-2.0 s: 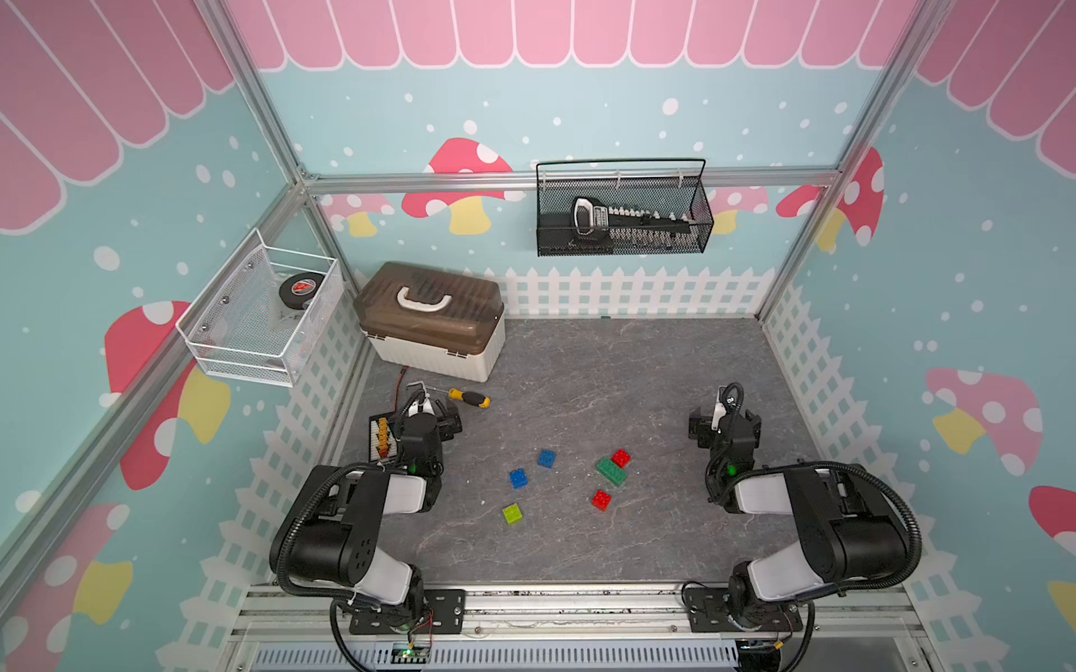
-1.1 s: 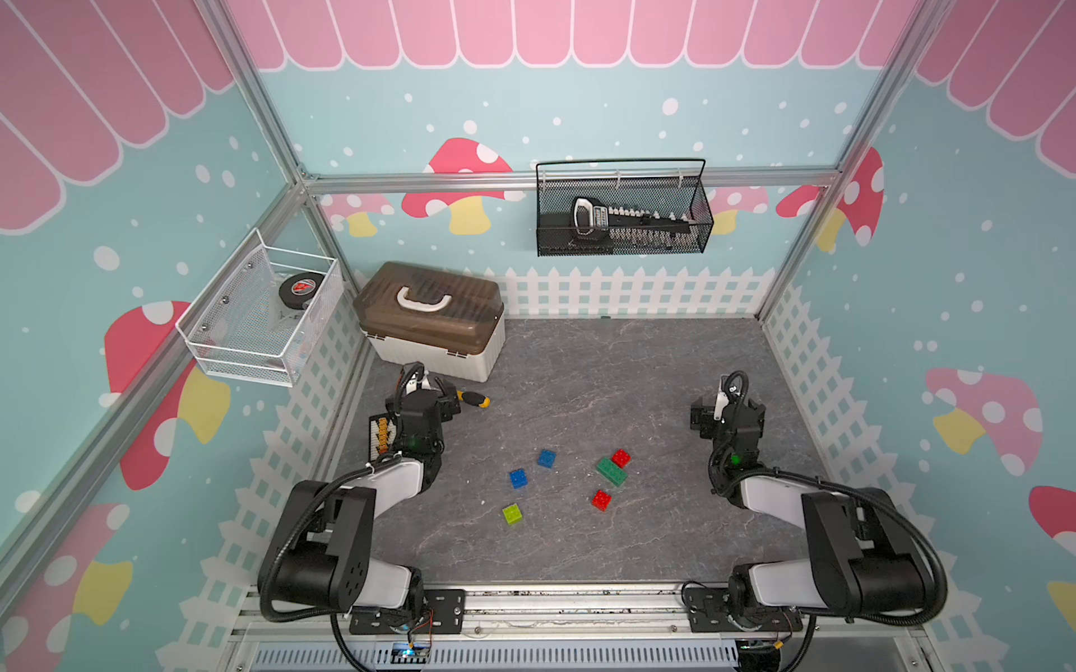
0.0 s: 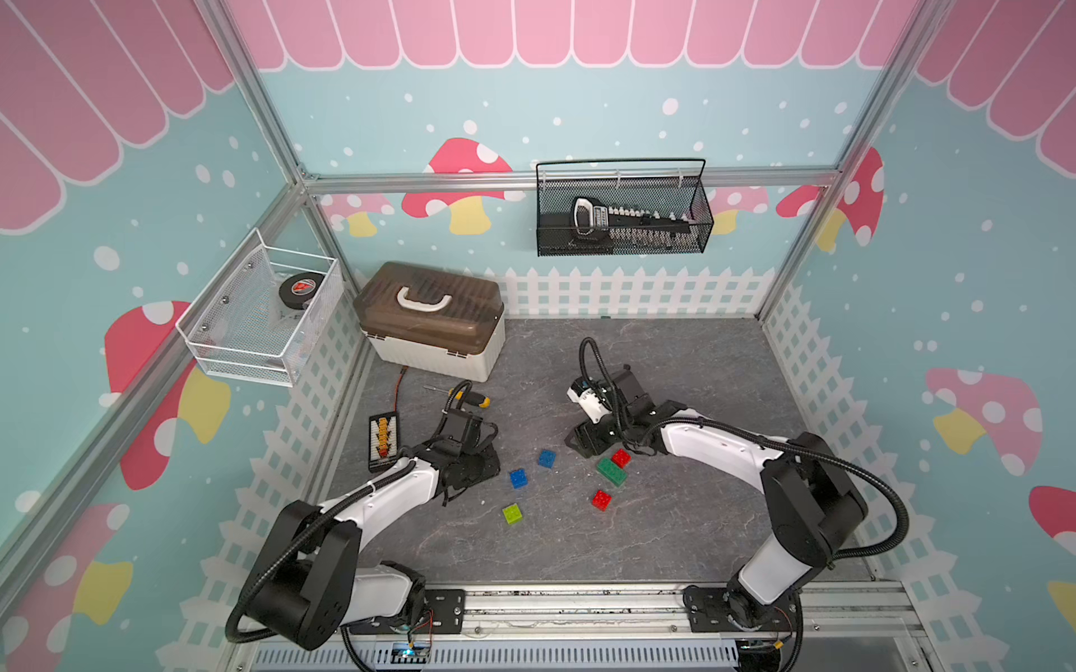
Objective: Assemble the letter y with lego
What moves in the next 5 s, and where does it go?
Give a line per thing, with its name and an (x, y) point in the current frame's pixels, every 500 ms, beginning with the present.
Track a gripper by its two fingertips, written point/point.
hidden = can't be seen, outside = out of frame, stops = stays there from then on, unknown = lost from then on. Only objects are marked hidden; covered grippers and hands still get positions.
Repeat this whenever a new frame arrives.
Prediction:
robot's left gripper: (488, 468)/(499, 463) (505, 480)/(515, 476) (507, 483)/(516, 479) (510, 488)/(520, 484) (520, 495)/(529, 491) (519, 494)/(529, 491) (493, 490)/(508, 485) (488, 492)/(507, 484) (490, 491)/(515, 481) stops
robot's right gripper: (567, 441)/(587, 427) (543, 458)/(560, 442) (540, 472)/(552, 458) (541, 468)/(549, 458) (552, 466)/(560, 457) (551, 468)/(558, 458) (538, 477)/(545, 467) stops

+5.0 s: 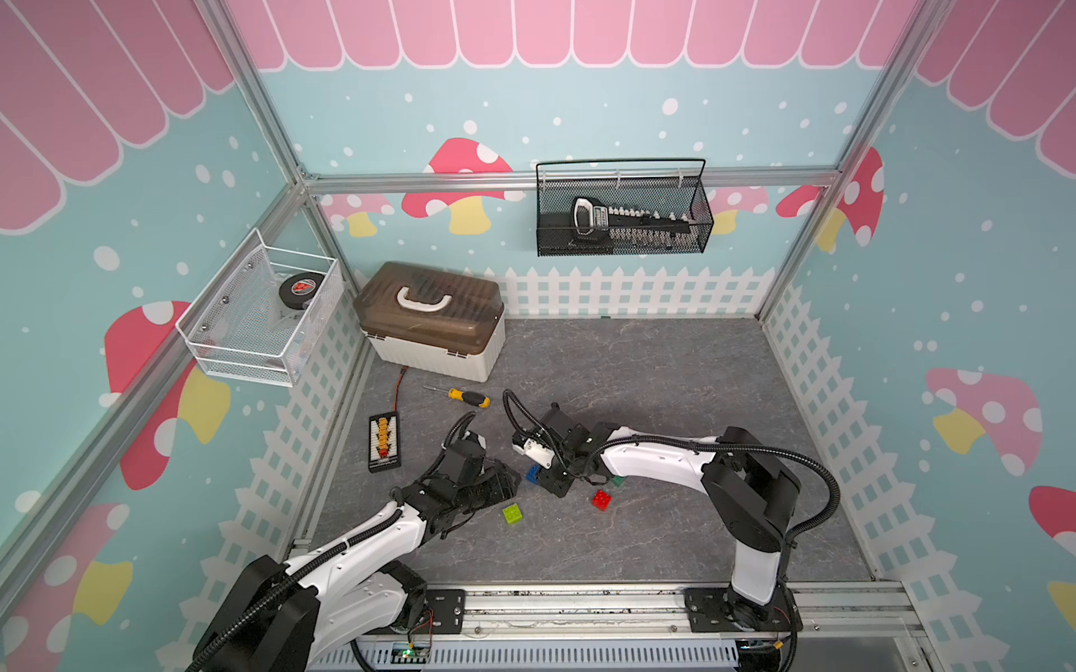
robot's left gripper: (495, 488)/(520, 478) (496, 488)/(520, 479) (497, 488)/(521, 478) (501, 489)/(524, 479) (500, 487)/(524, 478) (497, 488)/(521, 479) (493, 489)/(517, 480) (492, 490)/(515, 481) (515, 485)/(540, 481) (530, 491)/(556, 490) (530, 489)/(556, 488)
robot's right gripper: (541, 482)/(548, 472) (546, 482)/(552, 471) (549, 484)/(556, 473) (548, 486)/(554, 475) (542, 482)/(549, 471) (539, 480)/(546, 469) (532, 467)/(539, 457) (533, 465)/(546, 447) (600, 443)/(618, 430) (636, 458)/(656, 451) (616, 466)/(637, 456)

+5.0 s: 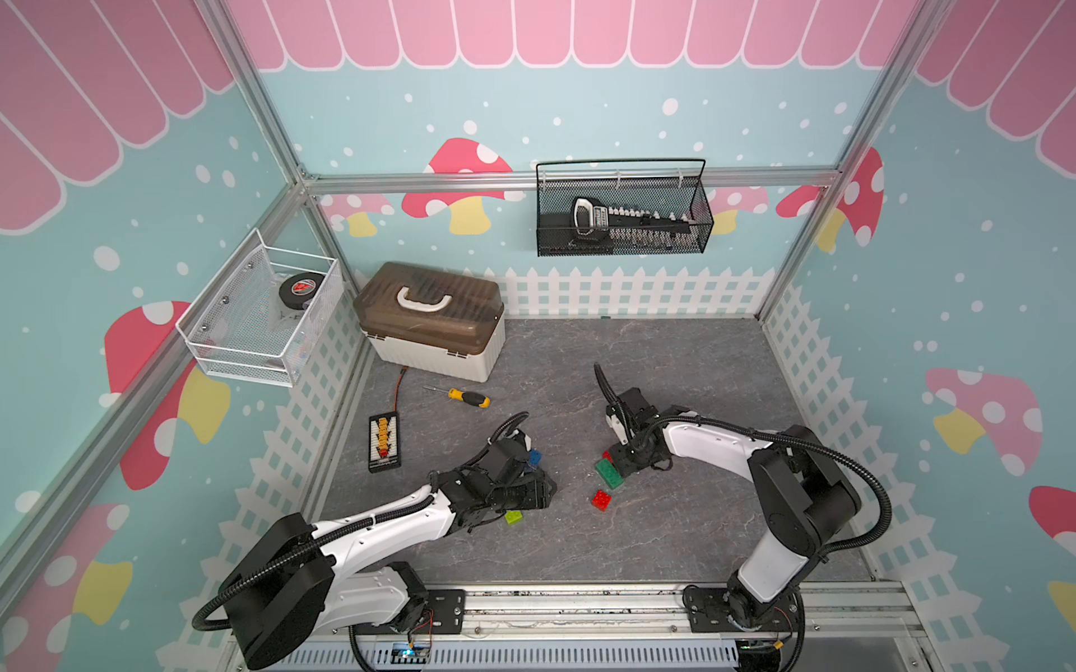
robot's right gripper: (617, 466)/(637, 457) (602, 457)/(623, 447) (592, 451)/(610, 444) (593, 456)/(614, 449) (587, 453)/(604, 449) (579, 458)/(596, 451) (585, 459)/(599, 453) (586, 460)/(599, 454) (588, 453)/(599, 447) (594, 461)/(603, 453) (591, 470)/(599, 461)

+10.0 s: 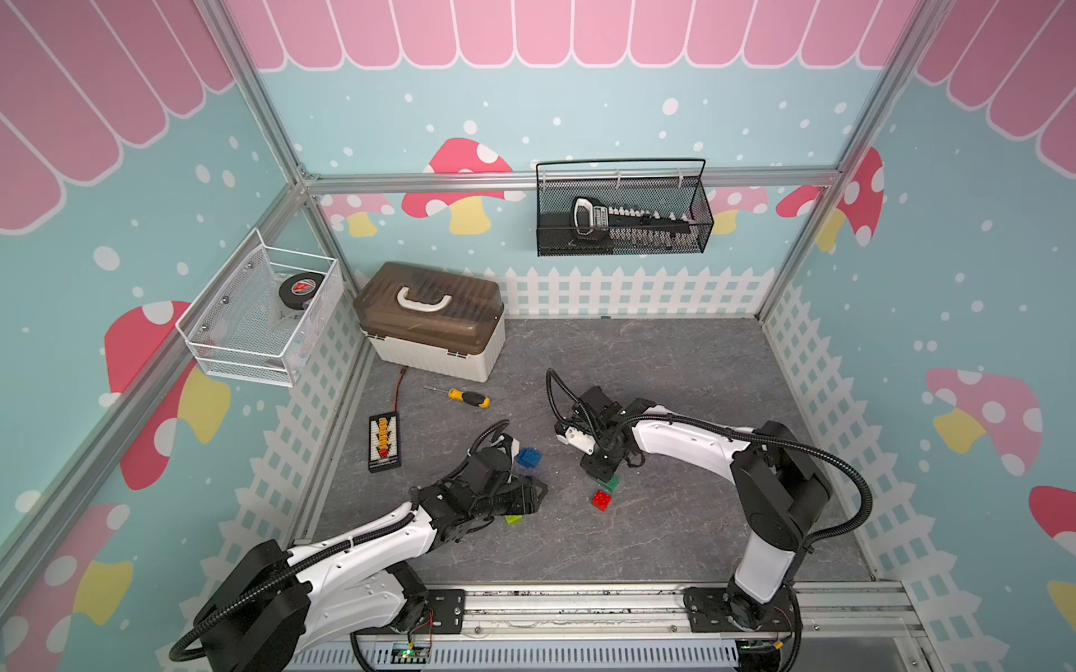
robot's right gripper: (591, 473)/(597, 463) (589, 473)/(595, 463) (588, 474)/(594, 464) (585, 455)/(593, 446) (581, 451)/(595, 434) (605, 486)/(622, 469) (600, 510)/(616, 492) (597, 505)/(607, 494) (598, 504)/(607, 493) (599, 506)/(606, 496) (612, 460)/(620, 452)

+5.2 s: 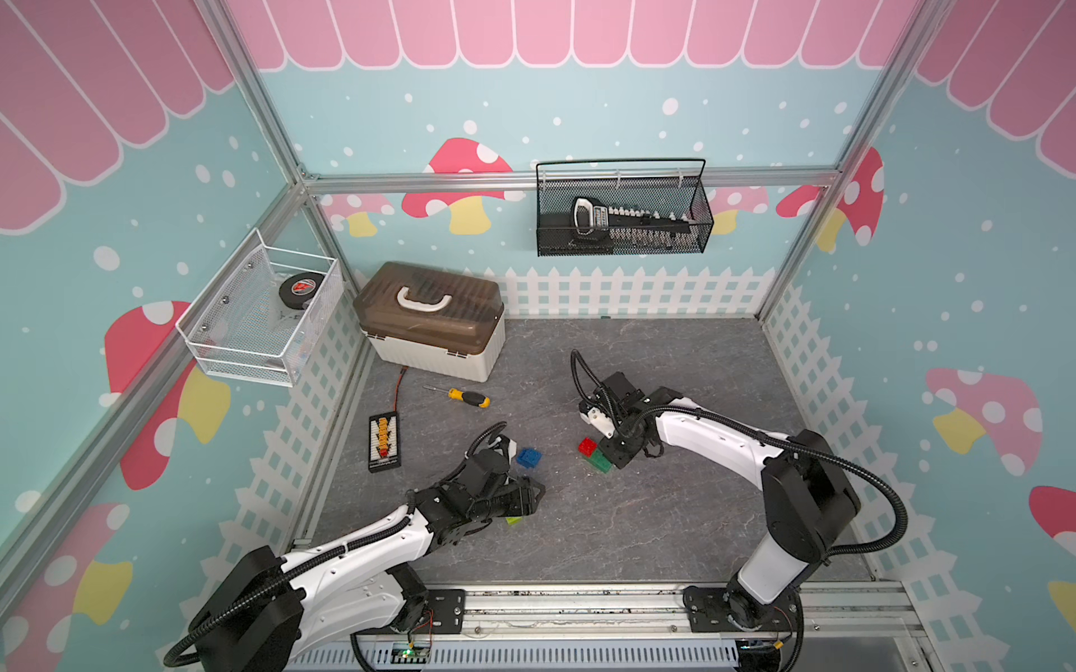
robot's right gripper: (610, 456)/(618, 448) (608, 465)/(615, 457) (609, 468)/(617, 460) (608, 469)/(615, 460) (608, 470)/(615, 461) (609, 470)/(616, 461) (609, 471)/(616, 461) (611, 474)/(619, 465) (610, 472)/(618, 463) (595, 464)/(609, 449) (590, 466)/(604, 451)

